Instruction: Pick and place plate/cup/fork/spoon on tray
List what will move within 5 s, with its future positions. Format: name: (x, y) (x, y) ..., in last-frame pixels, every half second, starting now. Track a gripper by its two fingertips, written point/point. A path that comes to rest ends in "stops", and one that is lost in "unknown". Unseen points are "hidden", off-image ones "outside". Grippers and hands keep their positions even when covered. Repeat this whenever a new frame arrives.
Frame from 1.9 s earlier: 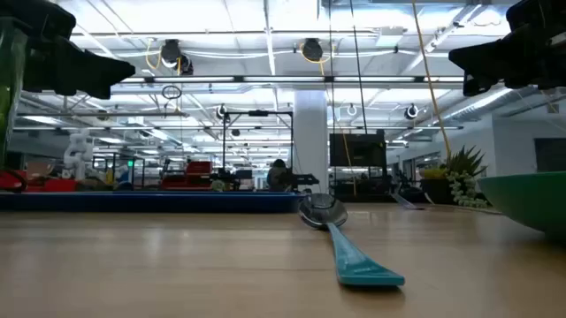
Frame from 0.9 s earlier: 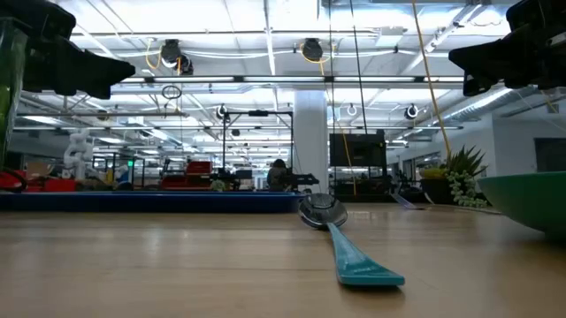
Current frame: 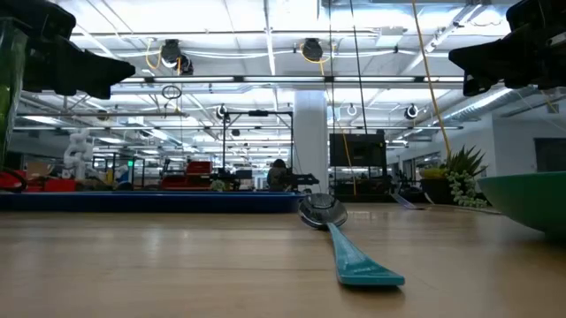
robot's left gripper: (134, 70)/(129, 68) (134, 70)/(129, 68) (134, 70)/(129, 68) (134, 70)/(129, 68) (134, 70)/(129, 68) (134, 70)/(129, 68) (134, 69)/(129, 68) (134, 60)/(129, 58) (133, 39)/(128, 33) outside outside
robot's right gripper: (451, 54)/(451, 54) (451, 54)/(451, 54) (451, 43)/(451, 43) outside outside outside outside outside outside outside outside

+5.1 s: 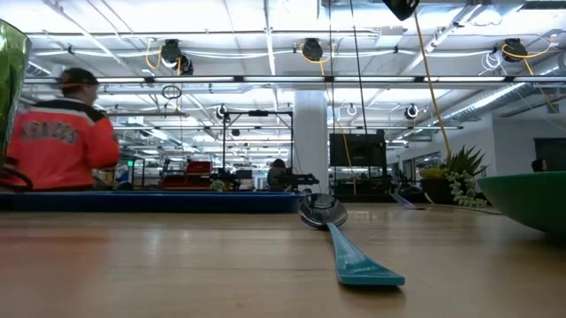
green translucent cup: (9, 97) (9, 97) (9, 97) (9, 97) (9, 97) (9, 97) (10, 98) (14, 103) (22, 117) (63, 83) (108, 73)
robot's left gripper: outside outside outside outside outside outside outside outside outside (28, 17)/(28, 16) (93, 34)/(92, 33)

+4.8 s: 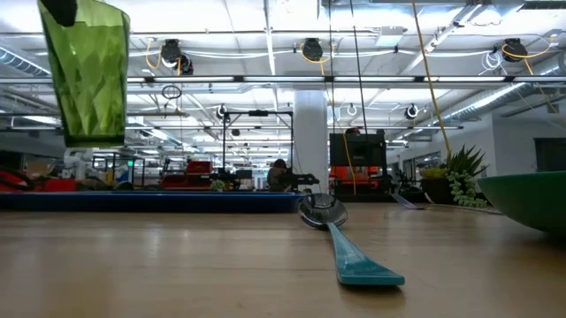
green translucent cup: (88, 71) (137, 77) (142, 92) (149, 107) (137, 139) (127, 156) (130, 158) stops
robot's left gripper: (68, 27)/(67, 27) (124, 43)/(124, 43) (139, 65)/(139, 65) (151, 82)/(151, 82) (140, 120)/(140, 120) (131, 135)/(131, 135) (136, 136)/(136, 136) stops

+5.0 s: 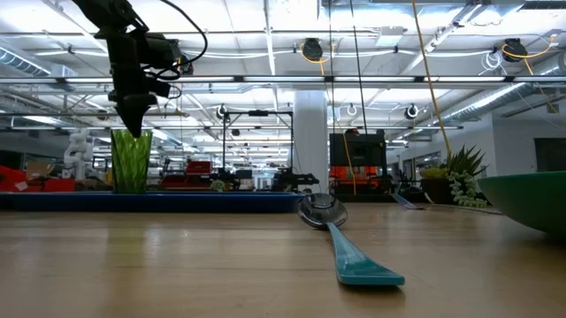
green plate: (538, 200) (538, 200) (538, 200) (538, 200) (538, 200) (538, 200) (538, 200) (538, 200) (536, 200) (527, 191) (506, 133)
robot's left gripper: (136, 135)/(138, 136) (136, 133)/(139, 135) (134, 108)/(140, 109) (147, 59)/(151, 51) (152, 25)/(150, 12) (162, 33)/(162, 22) (178, 22)/(177, 11) stops

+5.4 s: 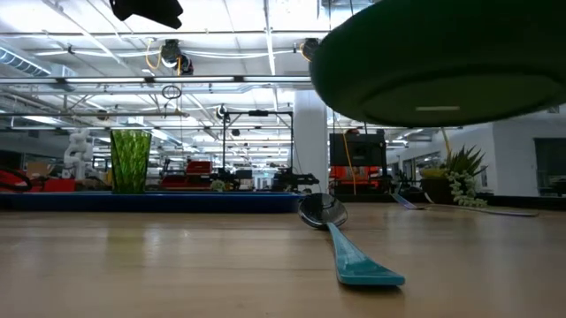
green plate: (460, 58) (363, 65) (252, 71) (191, 89) (173, 125) (166, 152) (172, 164) (168, 169) (164, 174) (165, 184) (165, 188)
robot's left gripper: (180, 26)/(181, 15) (186, 19)/(186, 7) (182, 9)/outside (186, 8)/outside (197, 17)/(202, 10) (194, 19)/(200, 14) (199, 9)/(205, 3) stops
robot's right gripper: outside (434, 44)/(434, 44) (300, 49)/(300, 49) (230, 103)/(230, 103) (199, 129)/(199, 129) (184, 155)/(184, 155) (187, 165)/(187, 165) (186, 173)/(186, 173) (181, 174)/(181, 174) (181, 175)/(181, 174) (178, 166)/(178, 165)

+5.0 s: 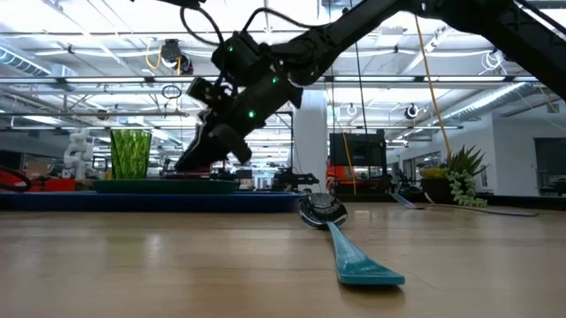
metal fork: (460, 208) (460, 208) (460, 208) (460, 208) (460, 208) (460, 208) (460, 208) (455, 207) (433, 191) (380, 123) (328, 56)
robot's left gripper: (200, 6)/outside outside outside outside outside outside outside outside outside outside (255, 9)/(261, 0)
robot's right gripper: (178, 166)/(178, 165) (206, 136)/(206, 136) (268, 116)/(268, 116) (381, 135)/(382, 135) (429, 177)/(434, 176) (428, 189)/(437, 185) (430, 205)/(437, 201) (435, 204)/(436, 204) (404, 193)/(404, 193) (331, 117)/(331, 117) (320, 43)/(321, 43)

